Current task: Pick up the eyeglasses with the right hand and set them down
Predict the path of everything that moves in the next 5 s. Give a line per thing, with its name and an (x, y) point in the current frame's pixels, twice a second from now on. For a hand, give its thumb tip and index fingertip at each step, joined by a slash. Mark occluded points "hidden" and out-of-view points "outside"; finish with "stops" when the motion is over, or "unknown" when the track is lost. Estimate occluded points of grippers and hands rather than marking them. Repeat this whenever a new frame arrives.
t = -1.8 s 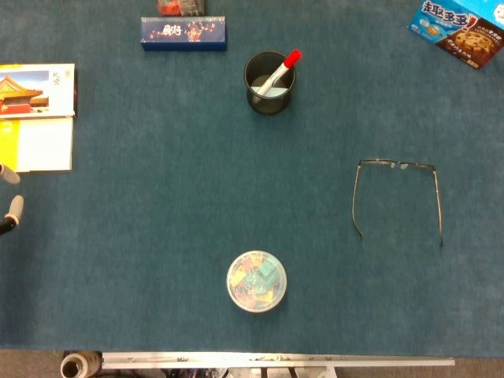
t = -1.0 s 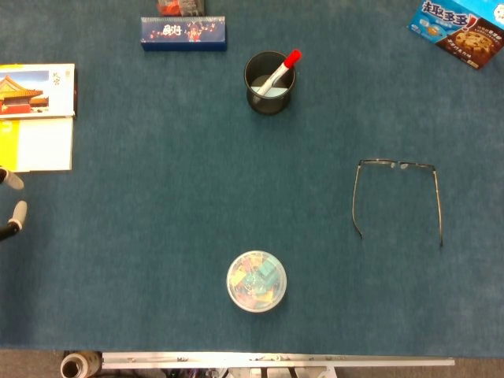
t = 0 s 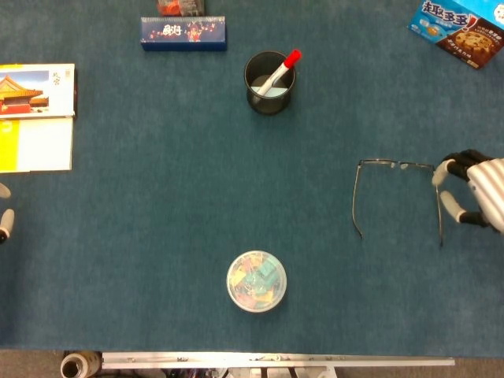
thin-framed eyeglasses: (398, 189) (398, 189) (398, 189) (400, 187) (403, 181) (402, 158) (382, 128) (391, 139) (390, 133) stops
left robot hand: (10, 211)/(9, 195) (8, 214)/(6, 198) (5, 216)/(3, 201) (3, 218)/(1, 203) (1, 220)/(0, 205) (0, 223)/(0, 208) (0, 226)/(0, 210) (0, 226)/(0, 210) (0, 224)/(0, 208) (2, 220)/(1, 205) (5, 216)/(2, 202)
right robot hand: (443, 194)/(436, 183) (424, 208)/(415, 197) (416, 207)/(405, 194) (411, 201)/(401, 188) (406, 190)/(397, 178) (393, 171)/(384, 158) (375, 160)/(366, 147) (376, 162)/(366, 149) (376, 162)/(367, 149) (386, 159)/(375, 145) (396, 152)/(384, 135)

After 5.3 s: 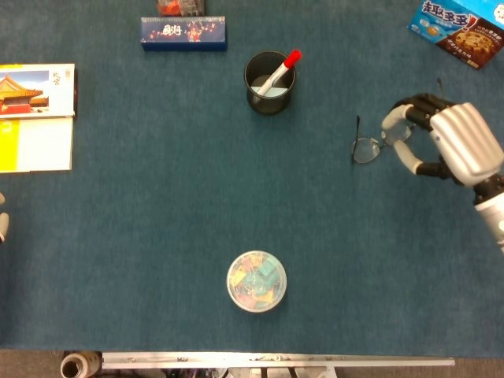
left robot hand: (5, 215)/(3, 200) (2, 218)/(0, 204) (0, 220)/(0, 206) outside outside outside (0, 224)/(0, 209) stops
right robot hand: (397, 143)/(385, 127) (364, 121)/(352, 101) (340, 114)/(330, 91) (334, 122)/(324, 100) (348, 130)/(339, 108) (359, 131)/(350, 110) (371, 131)/(362, 110) (378, 133)/(369, 112) (378, 136)/(369, 116) (382, 135)/(373, 117) (390, 135)/(381, 122)

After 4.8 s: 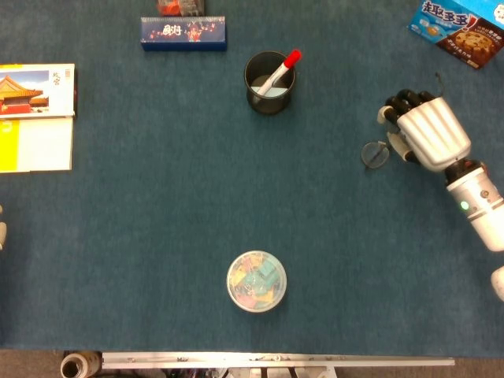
thin-framed eyeglasses: (395, 133) (395, 134) (396, 137) (396, 136) (396, 136) (396, 136) (396, 136) (395, 136) (393, 138) (391, 141) (390, 144)
left robot hand: (3, 224)/(0, 210) (3, 225)/(0, 212) (2, 226)/(0, 212) (5, 224)/(2, 210) (9, 221)/(6, 207) (13, 219)/(10, 205) (11, 222)/(9, 209) stops
right robot hand: (390, 135)/(381, 120) (390, 137)/(382, 124) (392, 143)/(382, 130) (395, 126)/(384, 111) (423, 95)/(411, 76) (461, 83)/(452, 63) (466, 75)/(458, 56) (441, 69)/(434, 49) (427, 77)/(420, 54) (406, 97)/(397, 74) (388, 123)/(378, 101)

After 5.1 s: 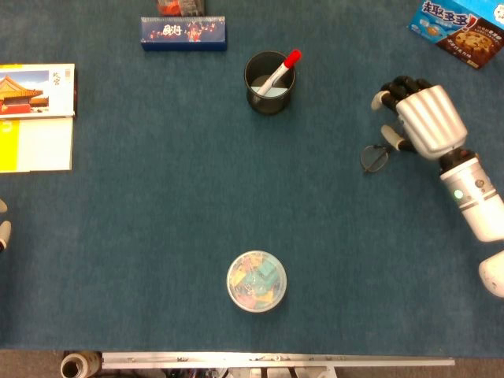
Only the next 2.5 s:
left robot hand: (8, 223)/(5, 209) (8, 224)/(5, 210) (7, 224)/(5, 210) (9, 219)/(7, 205) (11, 205)/(9, 192) (3, 185)/(2, 171)
right robot hand: (384, 128)/(375, 107) (380, 146)/(369, 127) (380, 149)/(369, 130) (389, 136)/(380, 115) outside outside

